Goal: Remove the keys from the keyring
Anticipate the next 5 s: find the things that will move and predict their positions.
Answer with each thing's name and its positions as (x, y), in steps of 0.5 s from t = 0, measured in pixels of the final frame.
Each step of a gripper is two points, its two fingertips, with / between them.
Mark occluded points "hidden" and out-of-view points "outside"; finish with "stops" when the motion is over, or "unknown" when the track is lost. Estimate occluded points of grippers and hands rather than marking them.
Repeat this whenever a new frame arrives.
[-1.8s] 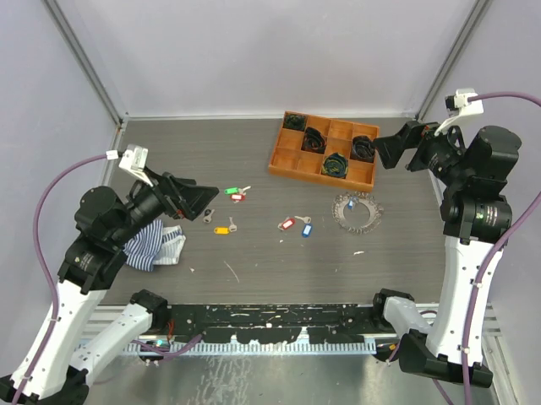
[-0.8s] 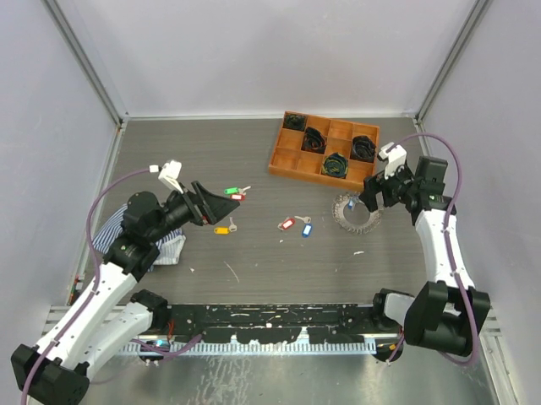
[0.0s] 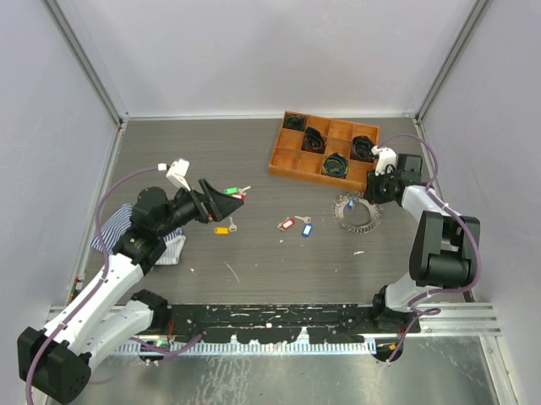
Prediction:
large metal keyring disc: (357, 213) (357, 213) (357, 213) (358, 213) (355, 208) (332, 203) (314, 215) (308, 215) (306, 212) (304, 213) (299, 211)
key with blue tag: (351, 203) (351, 203) (351, 203) (351, 203) (347, 201) (331, 208) (320, 223) (314, 227) (308, 229) stops
robot's left gripper: (226, 201)/(242, 199) (226, 201)/(242, 199) (225, 200)/(241, 199) (225, 201)/(241, 200) (227, 200)/(242, 201) (256, 206)/(265, 210) (278, 202)/(289, 213) (287, 208)/(298, 211) (296, 212)/(308, 215) (300, 212)/(314, 214) (299, 211)/(312, 212)
robot's right gripper: (365, 197)/(371, 195) (359, 195)/(364, 194) (360, 196)/(365, 196) (363, 196)/(363, 196) (360, 188)/(360, 188) (337, 183)/(337, 183) (317, 198)/(317, 198) (312, 202)/(312, 202) (311, 201)/(311, 201) (308, 201)/(308, 201) (304, 202)/(304, 202)

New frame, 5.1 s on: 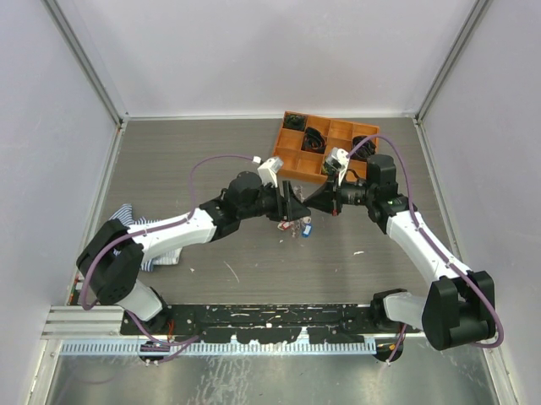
large metal keyring disc: (298, 212) (311, 221) (309, 219) (300, 219) (300, 214) (295, 210) (292, 212) (292, 214) (292, 215) (292, 216) (295, 218)
key with blue tag: (304, 227) (303, 229) (301, 230) (296, 230) (295, 226) (294, 223) stops
robot's left gripper: (300, 211)/(310, 212) (303, 212)/(305, 212) (302, 213)/(304, 213) (295, 213)/(297, 213) (294, 208)/(296, 208) (291, 206)/(293, 205) (286, 207)/(288, 206) (284, 209)/(286, 208) (285, 210)/(286, 209) stops
robot's right gripper: (303, 202)/(303, 202) (302, 203)/(302, 203) (302, 205)/(302, 204) (309, 219)/(312, 198) (307, 237)/(306, 213) (297, 229)/(298, 210) (294, 228)/(295, 211) (290, 226)/(292, 211) (287, 222)/(288, 216) stops

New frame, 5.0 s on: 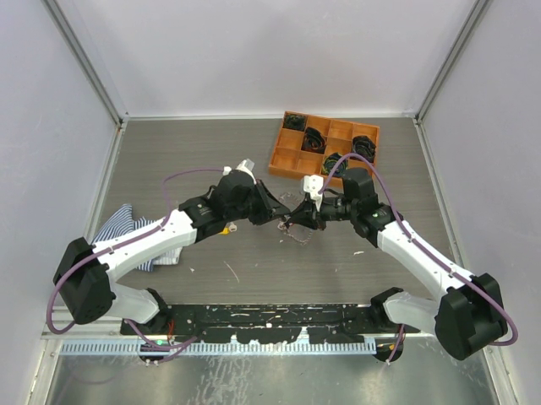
large metal keyring disc: (296, 219) (296, 218) (291, 212) (290, 213) (292, 228) (290, 243) (287, 229) (298, 226) (302, 233) (300, 227) (299, 210)
robot's left gripper: (287, 213)/(289, 212) (288, 212)/(290, 211) (284, 207)/(286, 206) (283, 204)/(285, 203) (279, 205)/(285, 202) (264, 204)/(271, 203) (275, 217)/(279, 224) (282, 216)/(286, 225) (280, 209)/(288, 222) (274, 205)/(281, 221) (264, 189)/(274, 198)
robot's right gripper: (288, 220)/(288, 216) (287, 220)/(287, 219) (289, 216)/(289, 215) (291, 216)/(291, 215) (292, 219)/(292, 218) (295, 221)/(295, 220) (296, 214)/(296, 213) (297, 215)/(297, 214) (299, 214)/(299, 214) (312, 208)/(312, 207) (320, 196)/(319, 195)

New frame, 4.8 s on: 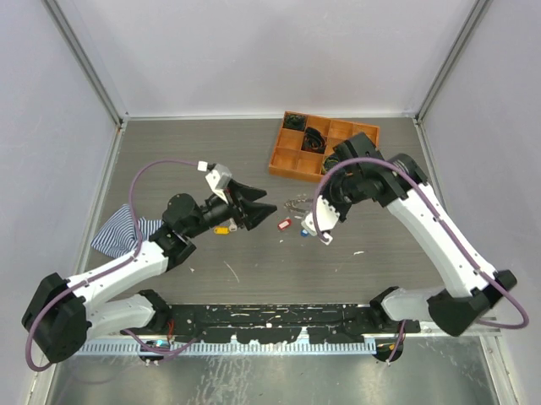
large metal keyring disc: (303, 206) (292, 220) (289, 238) (283, 235) (286, 238) (287, 241) (289, 242) (288, 240) (289, 241) (292, 241) (287, 239)
key with blue tag: hidden hidden (299, 201) (297, 211) (297, 213) (297, 215) (297, 217) (296, 217) (294, 218) (291, 217) (288, 215)
robot's left gripper: (267, 193)/(276, 206) (262, 185)/(267, 182) (272, 191)/(274, 183) (290, 198)/(291, 190) (297, 209)/(298, 200) (300, 215)/(301, 208) (303, 211)/(303, 210) (302, 209)/(302, 209) (301, 208)/(301, 208) (296, 205)/(296, 205) (292, 202)/(292, 202)
robot's right gripper: (319, 193)/(319, 193) (306, 201)/(306, 201) (296, 206)/(295, 206) (294, 216)/(293, 216) (293, 218)/(293, 218) (293, 220)/(293, 219) (293, 220)/(293, 219) (295, 222)/(292, 218) (300, 223)/(292, 215) (315, 224)/(305, 210) (315, 199)/(317, 176)

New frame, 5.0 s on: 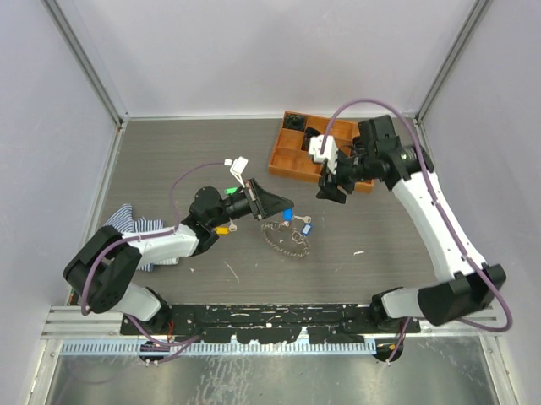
large metal keyring disc: (287, 239) (291, 230) (289, 227) (288, 225) (291, 226) (292, 225) (292, 223) (292, 219) (291, 216) (293, 217) (295, 220)
key with blue tag: (287, 214) (289, 207) (288, 202) (289, 201) (290, 200) (290, 196) (290, 191) (291, 186) stops
robot's left gripper: (292, 202)/(292, 202) (293, 194)/(293, 194) (292, 188)/(293, 188) (294, 188)/(294, 188) (296, 186)/(296, 187) (290, 182)/(294, 184) (263, 194)/(267, 200) (275, 201)/(281, 208) (284, 205)/(289, 214) (286, 201)/(292, 210) (290, 200)/(294, 204)
robot's right gripper: (316, 197)/(319, 176) (300, 211)/(302, 197) (294, 205)/(297, 194) (291, 203)/(292, 196) (288, 202)/(289, 200) (288, 200)/(288, 199) (290, 194)/(290, 194) (290, 189)/(290, 189) stops

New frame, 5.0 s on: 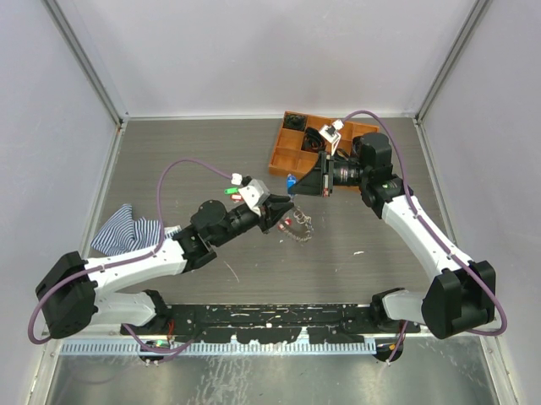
robot's left gripper: (291, 199)/(294, 203) (290, 199)/(293, 202) (291, 200)/(293, 203) (292, 201)/(293, 202) (290, 204)/(291, 205) (283, 205)/(290, 215) (288, 200)/(295, 209) (292, 200)/(299, 208) (297, 200)/(303, 206) (293, 199)/(299, 204) (290, 199)/(296, 204)

